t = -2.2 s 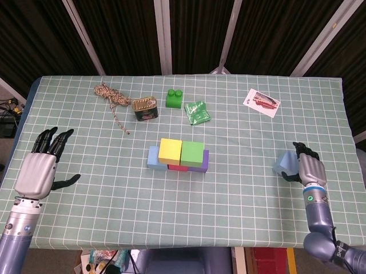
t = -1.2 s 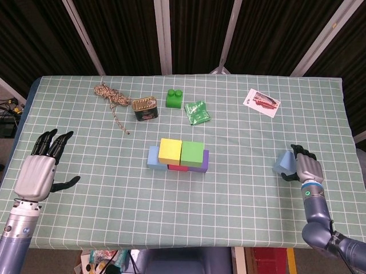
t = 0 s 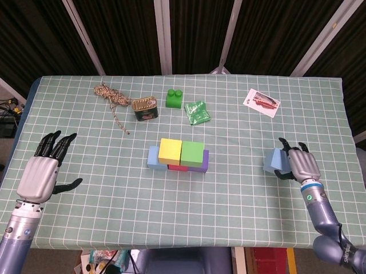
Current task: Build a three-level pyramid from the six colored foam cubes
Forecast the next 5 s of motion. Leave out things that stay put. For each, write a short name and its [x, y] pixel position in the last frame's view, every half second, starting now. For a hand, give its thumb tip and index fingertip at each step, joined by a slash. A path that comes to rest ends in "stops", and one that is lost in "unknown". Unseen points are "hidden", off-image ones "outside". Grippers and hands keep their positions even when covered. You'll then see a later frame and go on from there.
light blue foam cube: [277, 162] [258, 172] [250, 173] [249, 173] [249, 173] [249, 173] [249, 172] [250, 168] [254, 146] [243, 133] [224, 128]
left robot hand: [81, 179]/[76, 134] [84, 181]/[79, 136] [84, 181]/[79, 136] [84, 182]/[80, 136] [85, 182]/[80, 137] [85, 183]/[82, 138] [86, 183]/[83, 138] [86, 184]/[83, 139] [85, 183]/[81, 138] [83, 181]/[79, 136] [81, 180]/[75, 134]
right robot hand: [275, 170]/[280, 138] [258, 181]/[255, 148] [251, 183]/[247, 150] [250, 183]/[247, 151] [249, 185]/[248, 153] [248, 182]/[251, 151] [247, 181]/[250, 151] [247, 177]/[252, 147] [252, 157]/[258, 124] [241, 144]/[246, 108] [222, 141]/[226, 104]

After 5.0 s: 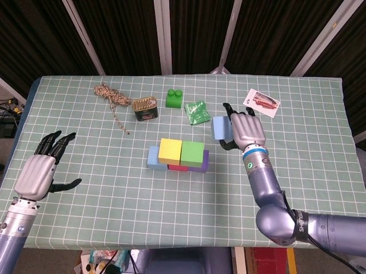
light blue foam cube: [223, 128] [207, 137] [197, 140] [189, 144] [187, 145] [182, 146] stops
right robot hand: [221, 140]/[224, 104] [203, 148]/[209, 112] [192, 150]/[201, 115] [184, 154]/[194, 120] [181, 154]/[192, 120] [177, 155]/[187, 121] [175, 154]/[186, 119] [176, 154]/[187, 119] stops

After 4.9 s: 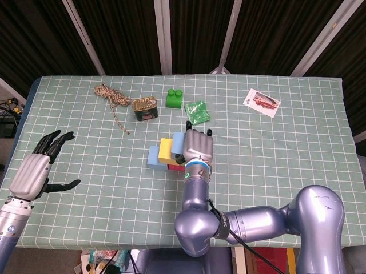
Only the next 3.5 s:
right robot hand: [177, 155]/[188, 122] [177, 155]/[188, 122] [176, 154]/[185, 122] [176, 155]/[184, 122] [173, 165]/[178, 131] [189, 163]/[194, 127] [218, 150]/[223, 114] [257, 163]/[263, 128]

